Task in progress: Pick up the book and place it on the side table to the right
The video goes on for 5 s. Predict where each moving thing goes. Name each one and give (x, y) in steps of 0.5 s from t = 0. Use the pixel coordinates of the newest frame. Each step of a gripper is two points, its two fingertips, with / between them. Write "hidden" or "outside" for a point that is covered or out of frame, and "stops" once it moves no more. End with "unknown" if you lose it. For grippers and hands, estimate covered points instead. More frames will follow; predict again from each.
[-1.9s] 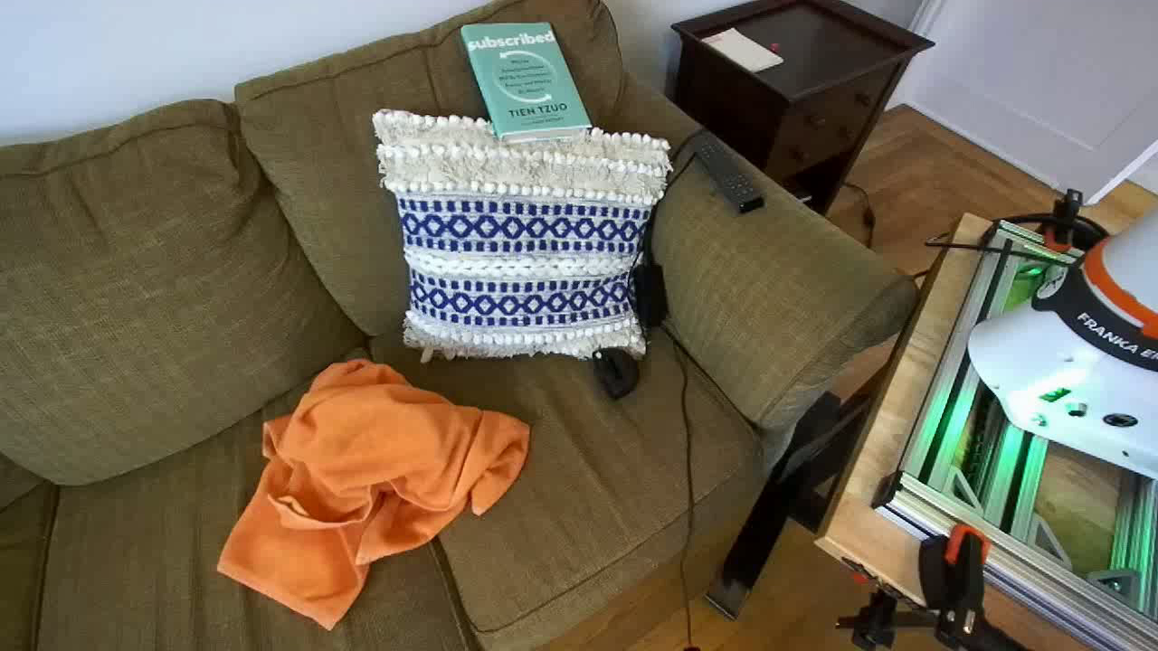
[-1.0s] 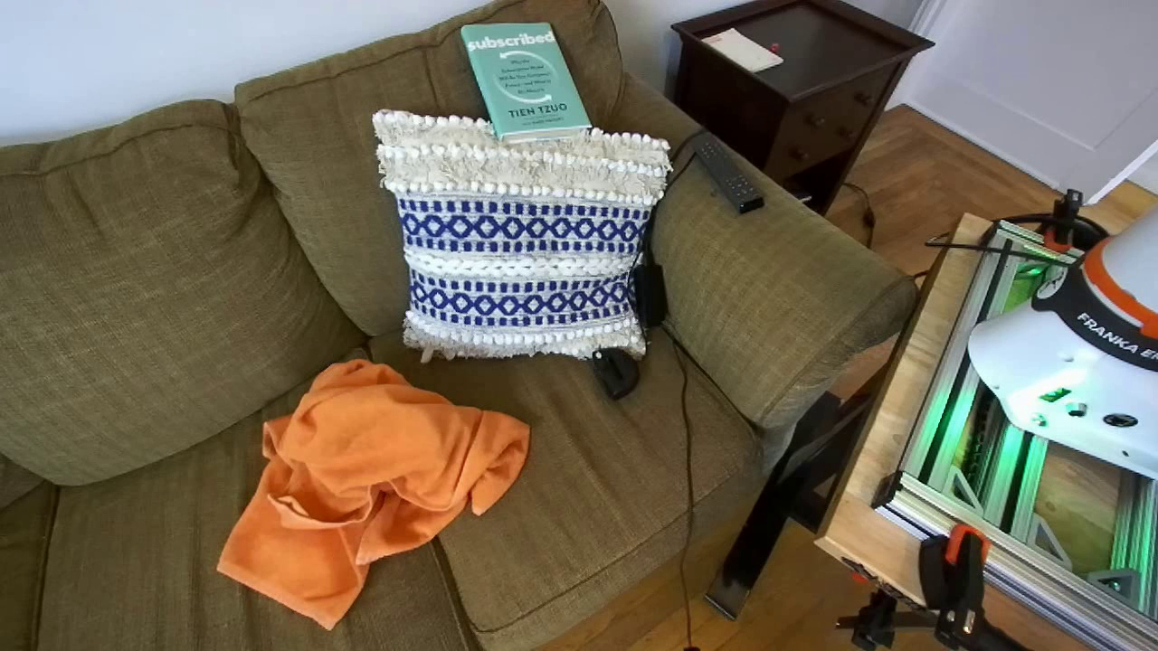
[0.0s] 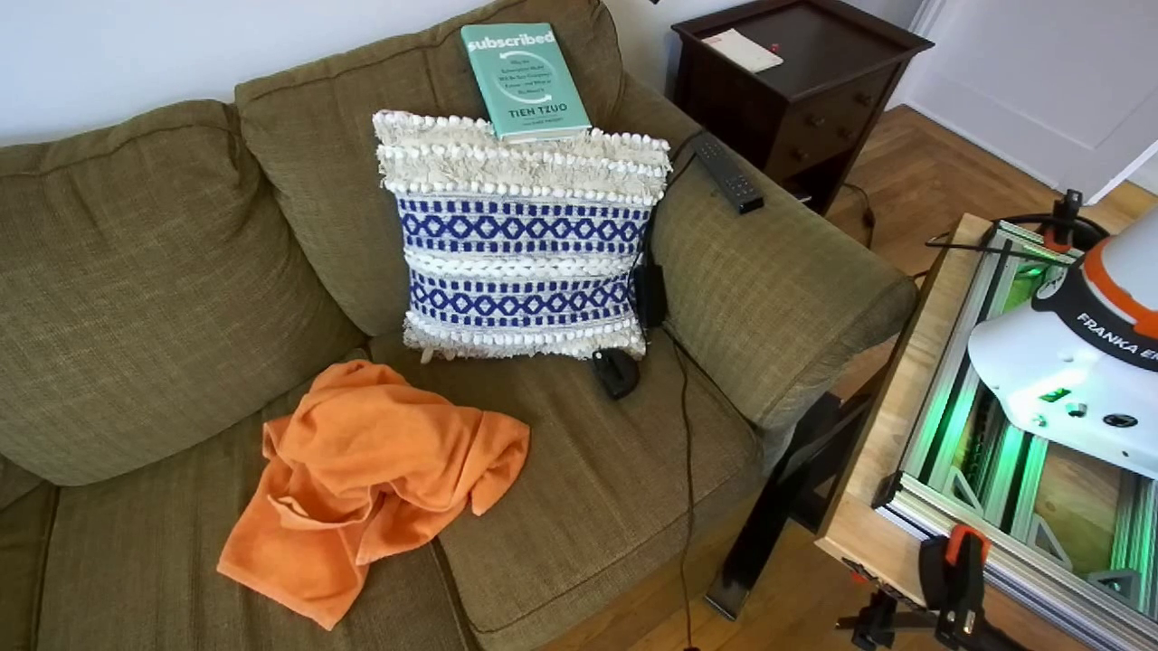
teal hardcover book: (525, 81) (525, 81) (525, 81) (525, 81) (525, 81) (525, 81) (525, 80) (523, 77) (517, 53) (525, 11) hidden
gripper: (650, 0)/outside (641, 37)/(612, 9) (638, 35)/(608, 6) (625, 78)/(595, 54) (601, 105)/(574, 81) (580, 114)/(555, 91) (567, 123)/(543, 97) (559, 100)/(544, 75) (546, 64)/(539, 48) outside outside

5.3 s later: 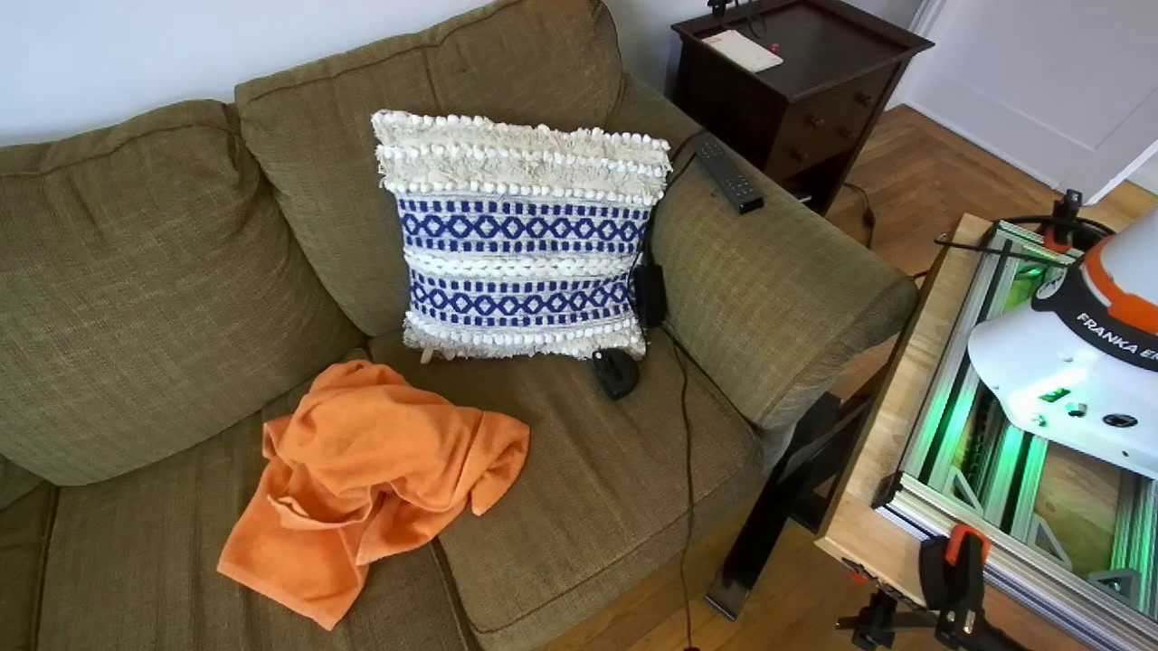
teal hardcover book: hidden hidden hidden (646, 0) hidden hidden hidden hidden hidden (793, 37) (794, 43)
gripper: outside outside outside outside outside outside outside outside outside (799, 29)/(800, 15) (800, 44)/(800, 30)

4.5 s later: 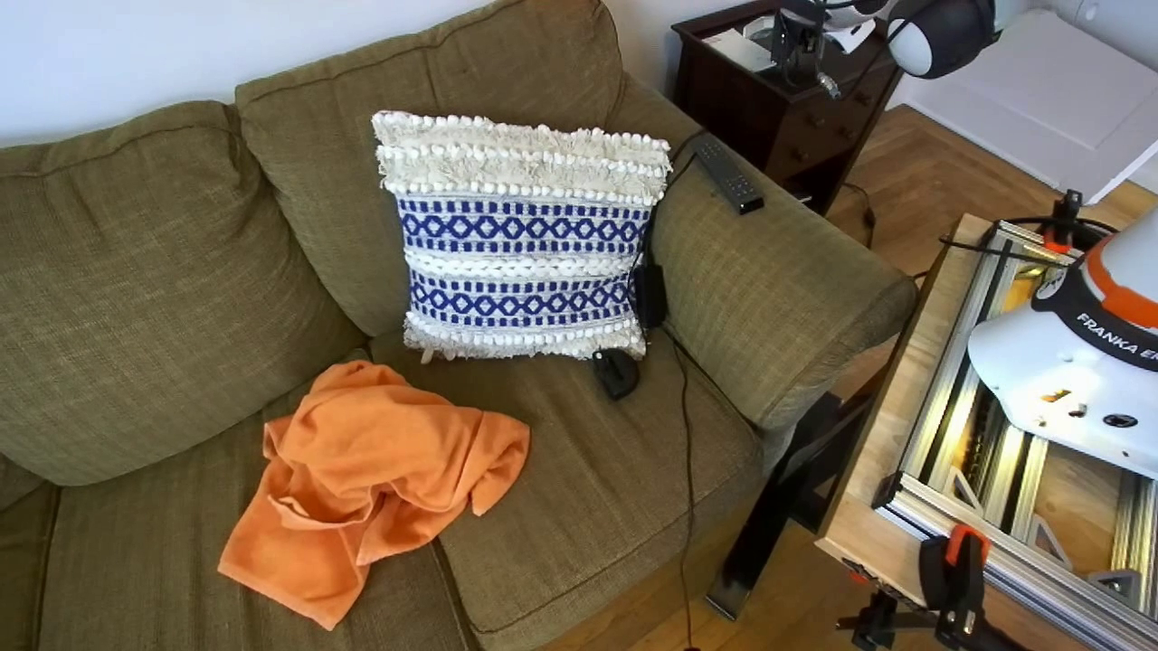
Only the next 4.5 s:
gripper: (799, 27)/(800, 13) (800, 44)/(800, 30) (789, 68)/(789, 33) (782, 59)/(776, 19) (776, 22)/outside (767, 6)/outside outside outside outside (754, 2)/(722, 7)

